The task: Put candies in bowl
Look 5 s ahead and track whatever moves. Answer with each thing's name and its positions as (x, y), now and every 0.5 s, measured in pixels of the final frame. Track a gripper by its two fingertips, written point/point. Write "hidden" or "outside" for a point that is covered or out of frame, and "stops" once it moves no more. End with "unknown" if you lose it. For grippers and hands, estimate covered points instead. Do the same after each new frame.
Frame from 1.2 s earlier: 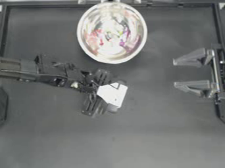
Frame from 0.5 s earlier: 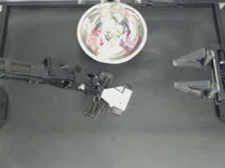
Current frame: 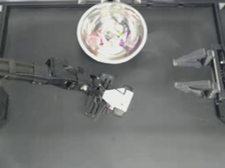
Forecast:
small wrapped candy: (111, 106) (111, 105) hidden hidden hidden hidden (114, 35) (115, 37) stops
robot's left gripper: (115, 96)/(107, 113) (113, 98)/(108, 109) (114, 99)/(111, 106) (117, 74)/(115, 81) (112, 34)/(112, 41) (113, 25)/(114, 33) (113, 17)/(115, 40) (111, 15)/(114, 41) (100, 42)/(100, 72) (79, 56)/(79, 84) (67, 63)/(67, 91)
robot's right gripper: (175, 86)/(173, 60) (175, 86)/(173, 60) (174, 87)/(172, 61) (174, 87)/(172, 61) (175, 88)/(173, 62) (175, 89)/(173, 63) (175, 89)/(173, 63) (175, 89)/(173, 63) (175, 90)/(173, 64) (176, 91)/(173, 63) (174, 90)/(172, 61)

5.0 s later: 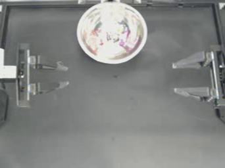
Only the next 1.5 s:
robot's left gripper: (66, 63)/(66, 91) (53, 64)/(54, 92) (44, 64)/(45, 91) (36, 62)/(36, 90)
robot's right gripper: (174, 90)/(172, 61) (173, 88)/(173, 59) (175, 87)/(174, 58) (181, 88)/(180, 58)

